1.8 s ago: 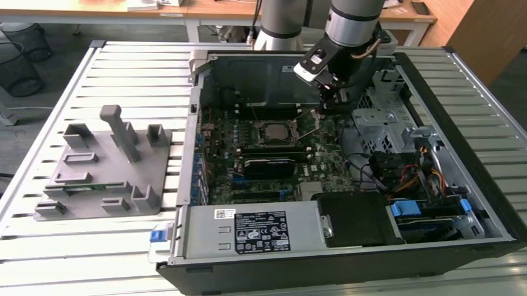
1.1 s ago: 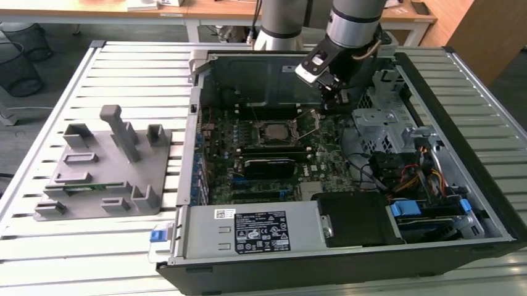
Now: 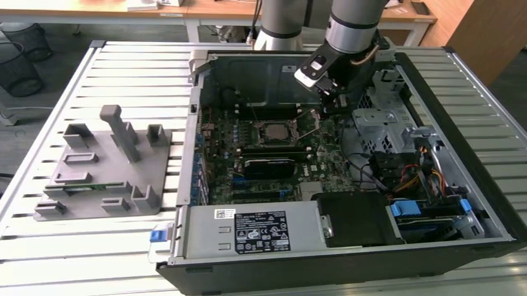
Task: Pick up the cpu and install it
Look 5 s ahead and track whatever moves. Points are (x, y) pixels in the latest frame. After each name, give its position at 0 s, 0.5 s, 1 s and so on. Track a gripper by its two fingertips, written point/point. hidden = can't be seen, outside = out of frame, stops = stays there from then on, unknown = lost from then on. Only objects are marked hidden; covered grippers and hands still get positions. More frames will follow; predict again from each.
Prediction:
metal CPU socket load plate: (306, 124) (306, 124) (306, 124) (306, 123) (303, 123) (301, 123) (300, 122) (299, 122) (297, 122) (295, 122) (288, 123)
gripper: (323, 120)/(323, 120) (323, 120)/(323, 120) (322, 120)/(322, 119) (320, 119)/(320, 118) (317, 119)/(317, 119) (313, 119)/(313, 119) (310, 119)/(310, 119) (310, 120)/(310, 120) (307, 121)/(307, 121) (303, 122)/(303, 121) (301, 122)/(300, 122)

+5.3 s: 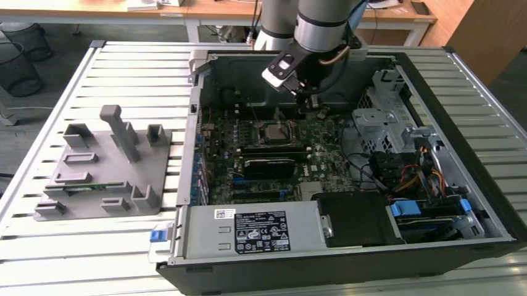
metal CPU socket load plate: (284, 124) (279, 129) stops
gripper: (299, 122)/(299, 122) (297, 122)/(297, 122) (292, 122)/(292, 122) (288, 123)/(288, 122) (284, 124)/(284, 123) (280, 125)/(280, 125) (277, 126)/(277, 126) (271, 128)/(271, 128) (268, 129)/(268, 129) stops

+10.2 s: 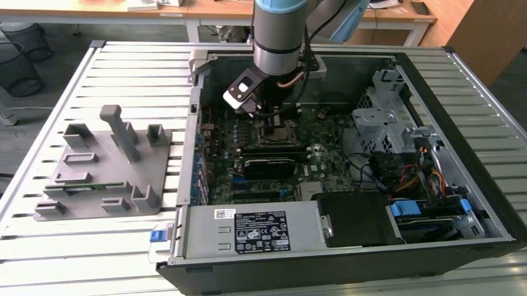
gripper: (269, 136)/(269, 136) (269, 133)/(269, 132) (270, 132)/(270, 132) (274, 132)/(274, 132) (276, 132)/(276, 132) (277, 131)/(277, 131) (277, 130)/(277, 130) (277, 129)/(277, 128) (278, 127)/(278, 126) stops

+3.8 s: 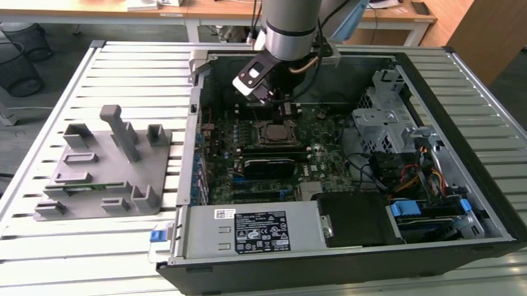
gripper: (277, 127)/(277, 127) (278, 125)/(278, 125) (278, 123)/(278, 123) (278, 122)/(278, 121) (279, 118)/(279, 118) (279, 115)/(279, 115) (279, 112)/(279, 112) (280, 109)/(280, 109) (280, 105)/(280, 105) (281, 102)/(280, 102) (281, 100)/(281, 100)

